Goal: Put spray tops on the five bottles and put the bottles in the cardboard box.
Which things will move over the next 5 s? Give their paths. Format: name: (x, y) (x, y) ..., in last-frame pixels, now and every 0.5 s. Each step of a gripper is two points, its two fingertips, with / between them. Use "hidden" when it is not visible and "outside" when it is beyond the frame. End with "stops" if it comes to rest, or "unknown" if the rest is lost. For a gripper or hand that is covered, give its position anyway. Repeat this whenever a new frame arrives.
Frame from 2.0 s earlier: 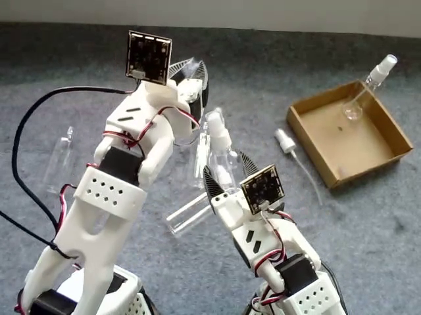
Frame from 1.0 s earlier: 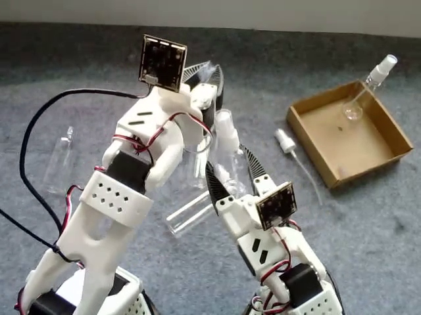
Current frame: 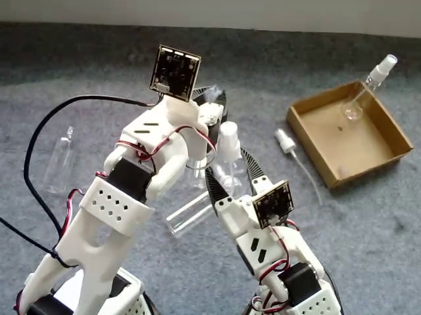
clear bottle with white spray top: (228, 163) (230, 170) (241, 171) (271, 166) (289, 144) (315, 119) (328, 102) (335, 92) (335, 90) (334, 92) (335, 95)
left gripper: (215, 87)/(225, 90) (220, 98)/(231, 101) (192, 111)/(204, 115) (173, 152)/(184, 155) (170, 184)/(179, 186) (170, 186)/(180, 188) (170, 188)/(180, 190) (173, 186)/(182, 189) stops
right gripper: (207, 165)/(241, 148) (208, 169)/(245, 153) (218, 166)/(254, 153) (249, 154)/(284, 143) (270, 136)/(306, 129) (297, 117)/(332, 113) (310, 102)/(343, 102) (316, 92)/(349, 94) (318, 87)/(350, 90) stops

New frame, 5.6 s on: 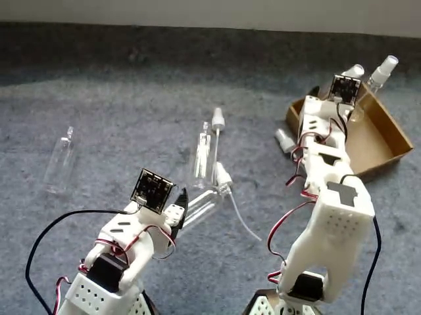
left gripper: (176, 185)/(185, 188) (176, 185)/(185, 188) (176, 185)/(185, 188) (176, 188)/(184, 191) (171, 191)/(180, 194) (125, 192)/(144, 196) (81, 198)/(109, 200) (44, 211)/(83, 207) (33, 192)/(80, 186) (31, 178)/(82, 172) (30, 164)/(85, 157)
right gripper: (317, 87)/(353, 93) (314, 96)/(355, 102) (314, 102)/(359, 108) (316, 114)/(360, 120) (278, 127)/(326, 123) (252, 144)/(298, 137) (226, 161)/(270, 149) (203, 174)/(245, 156) (200, 164)/(243, 149) (213, 163)/(258, 150) (226, 163)/(273, 152)

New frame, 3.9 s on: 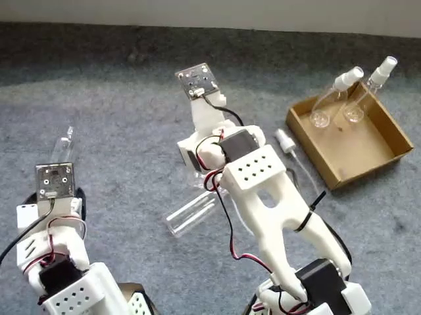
clear plastic bottle: (60, 163) (60, 163) (60, 163) (64, 164) (93, 166) (149, 168) stops
left gripper: (33, 194)/(80, 189) (31, 181)/(82, 175) (30, 167)/(84, 160) (33, 162)/(89, 160) (56, 163)/(112, 172) (101, 157)/(154, 175) (127, 157)/(153, 167) (116, 158)/(136, 164) (104, 161)/(123, 166) (83, 164)/(103, 167) (69, 168)/(89, 170)
right gripper: (197, 164)/(240, 148) (210, 163)/(255, 150) (223, 163)/(270, 152) (230, 166)/(278, 156) (231, 168)/(278, 158) (229, 172)/(276, 161) (229, 173)/(276, 162) (228, 172)/(275, 161) (214, 160)/(258, 148) (192, 149)/(234, 140) (185, 149)/(223, 143)

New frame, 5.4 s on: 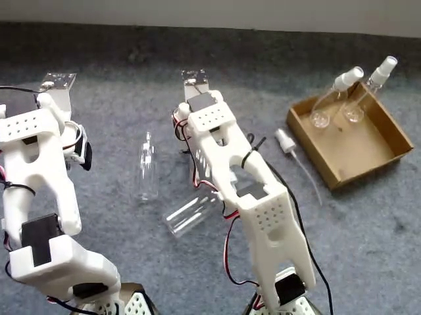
clear plastic bottle: (204, 156) (209, 139) (214, 89) (238, 115) (259, 152) (273, 171) (274, 167) stops
left gripper: (68, 169)/(88, 170) (68, 169)/(88, 170) (82, 157)/(101, 161) (116, 144)/(136, 148) (145, 128)/(165, 131) (159, 123)/(180, 126) (182, 134)/(218, 135) (186, 135)/(249, 118) (186, 136)/(240, 116) (185, 137)/(232, 115) (185, 137)/(231, 113)
right gripper: (183, 152)/(218, 146) (191, 135)/(223, 130) (195, 90)/(234, 83) (216, 110)/(259, 100) (234, 148)/(279, 138) (247, 163)/(291, 152) stops

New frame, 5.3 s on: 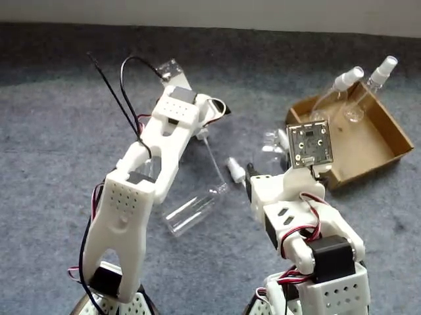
clear plastic bottle: (272, 167) (272, 167) (269, 168) (264, 164) (262, 162) (260, 160) (258, 158) (257, 157) stops
white spray top with tube: (205, 142) (206, 141) (205, 138) (202, 118) (202, 98) (198, 96) (193, 93) (187, 98) (214, 99) (250, 70) (262, 58)
left gripper: (185, 137)/(231, 112) (188, 133)/(205, 123) (189, 126)/(205, 118) (192, 98)/(209, 96) (195, 72)/(213, 73) (192, 67)/(214, 69) (189, 62)/(215, 65) (185, 65)/(214, 70) (215, 66)/(243, 74) (252, 35)/(277, 43) (264, 24)/(289, 31)
right gripper: (249, 163)/(289, 154) (249, 163)/(289, 154) (247, 166)/(285, 157) (243, 158)/(278, 152) (241, 154)/(274, 150) (239, 151)/(273, 147) (238, 148)/(272, 144) (237, 146)/(270, 142) stops

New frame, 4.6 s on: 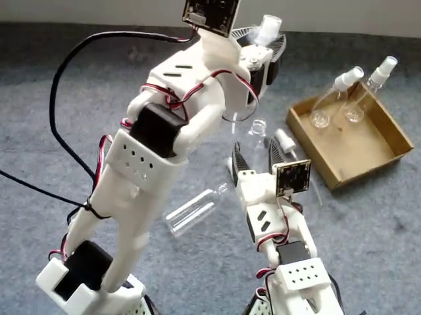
white spray top with tube: (257, 63) (264, 57) (271, 53) (281, 60) (277, 82) (262, 117) (257, 130) (256, 137) (255, 144) stops
left gripper: (259, 28)/(284, 35) (265, 23)/(290, 30) (272, 21)/(297, 28) (284, 29)/(309, 36) (279, 54)/(302, 61) (261, 94)/(281, 100) (256, 109)/(276, 116) (254, 117)/(274, 125) (252, 125)/(272, 134) stops
right gripper: (236, 141)/(272, 138) (237, 143)/(271, 141) (237, 144)/(271, 142) (237, 144)/(271, 142) (237, 144)/(271, 142) (236, 145)/(271, 142) (236, 146)/(270, 143) (235, 146)/(269, 144) (234, 147)/(268, 144) (234, 148)/(268, 145) (234, 151)/(268, 146)

